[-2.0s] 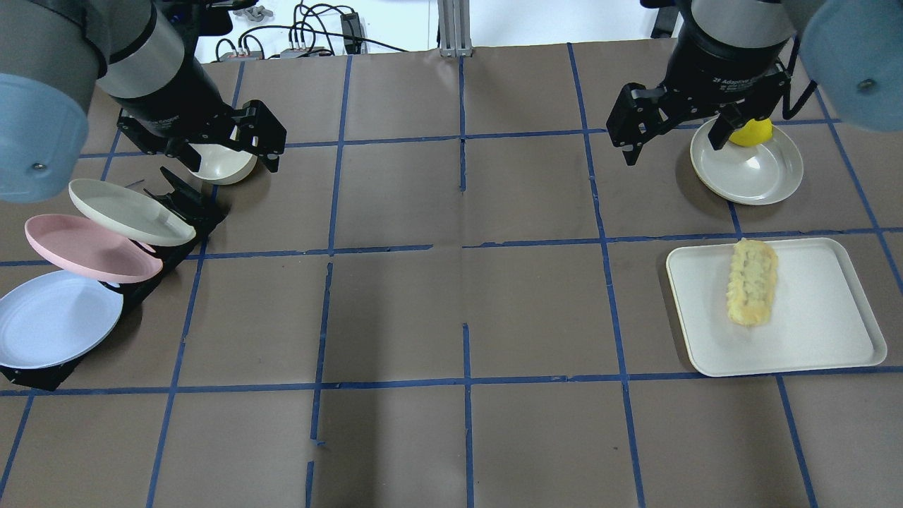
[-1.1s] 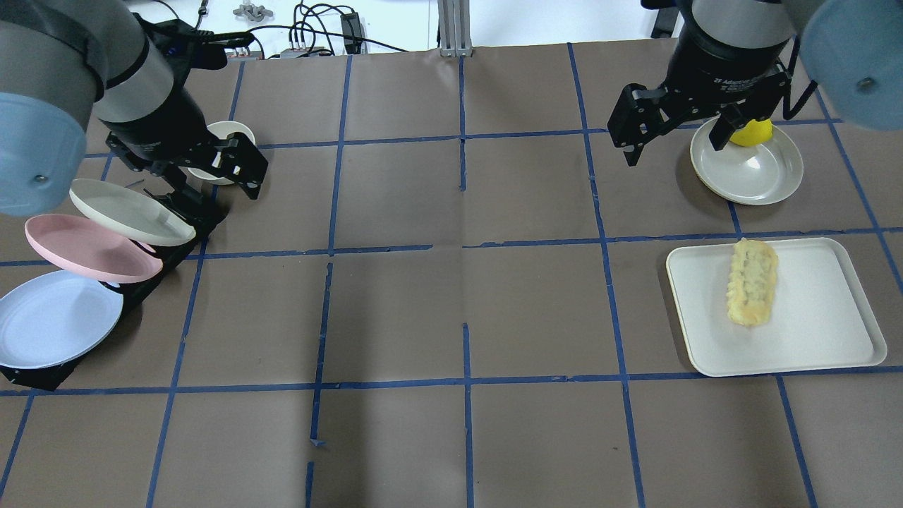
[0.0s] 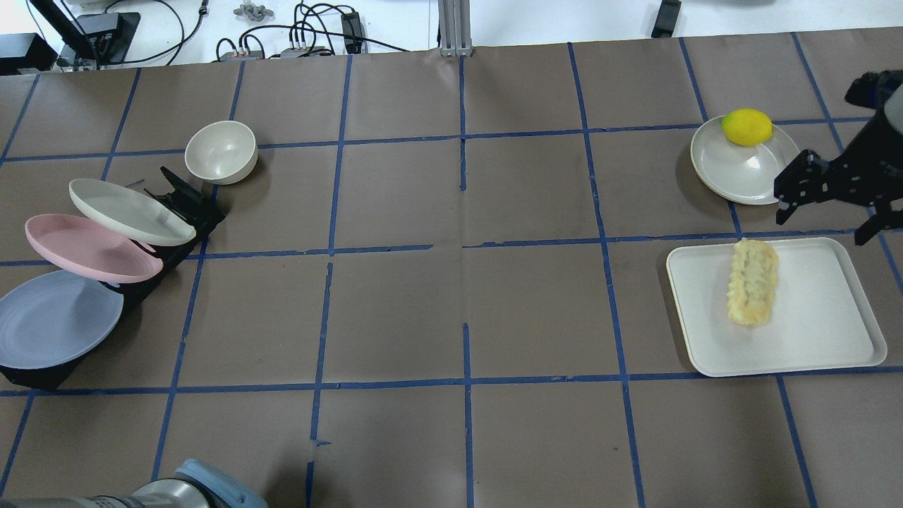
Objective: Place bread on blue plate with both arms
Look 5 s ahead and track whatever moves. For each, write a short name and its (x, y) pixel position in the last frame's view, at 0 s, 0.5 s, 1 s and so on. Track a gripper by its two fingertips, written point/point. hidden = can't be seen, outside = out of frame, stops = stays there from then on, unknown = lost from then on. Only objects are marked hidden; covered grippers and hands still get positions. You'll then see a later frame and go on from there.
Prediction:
blue plate: (56, 319) (56, 319) (56, 319) (56, 319) (56, 319) (56, 319) (56, 319) (51, 321) (33, 322) (16, 319) (68, 294)
yellow bread: (752, 282) (752, 282) (752, 282) (752, 282) (752, 282) (752, 282) (753, 287) (750, 289) (748, 286) (762, 266) (777, 239)
robot's left gripper: outside outside (17, 273)/(34, 284) (39, 273)/(56, 284) (42, 283)/(57, 292) (36, 283)/(49, 291) (34, 291)/(45, 297) (28, 297)/(29, 298) outside outside outside
robot's right gripper: (780, 221)/(853, 241) (757, 274)/(818, 297) (754, 275)/(811, 296) (750, 261)/(806, 282) (729, 245)/(784, 263) (725, 245)/(779, 263) (719, 259)/(771, 276) (718, 282)/(771, 299) (722, 287)/(764, 298) (748, 274)/(755, 276) (775, 241)/(781, 242)

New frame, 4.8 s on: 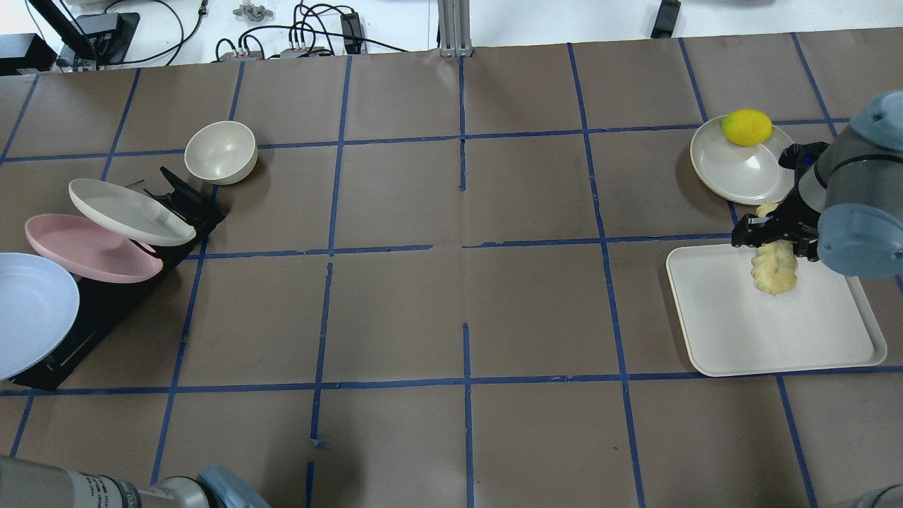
blue plate: (10, 317) (131, 268) (253, 219) (393, 203) (469, 226) (486, 237) stops
yellow bread: (773, 250) (781, 228) (790, 207) (744, 195) (678, 203) (632, 226) (587, 239) (535, 234) (502, 235) (494, 239) (496, 240)
robot's left gripper: outside (18, 247)/(20, 247) (195, 195)/(197, 194) (362, 187)/(364, 186) (430, 213)/(434, 212) (407, 240)/(434, 231) (296, 229)/(340, 220) (200, 175)/(257, 172) (221, 122)/(289, 119) (278, 128)/(344, 130) (263, 167)/(328, 166)
robot's right gripper: (761, 257)/(766, 258) (790, 228)/(795, 228) (779, 211)/(783, 212) (724, 198)/(728, 197) (664, 209)/(669, 208) (626, 238)/(631, 238) (574, 247)/(578, 246) (531, 233)/(536, 233) (500, 231)/(505, 231) (486, 237)/(512, 238) (472, 233)/(523, 235)

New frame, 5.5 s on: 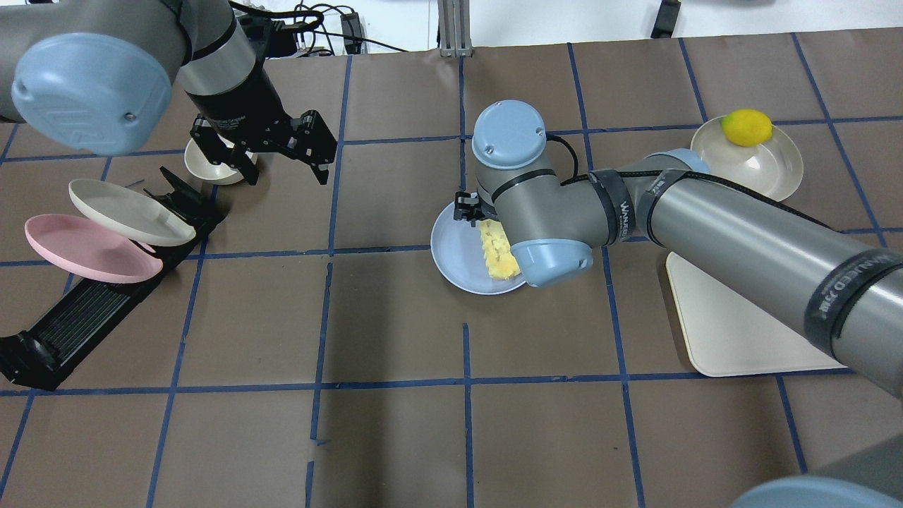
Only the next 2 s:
robot's right gripper: (477, 218)/(528, 221) (513, 165)/(574, 167) (575, 150)/(646, 149) (648, 152)/(727, 153) (654, 141)/(736, 142)

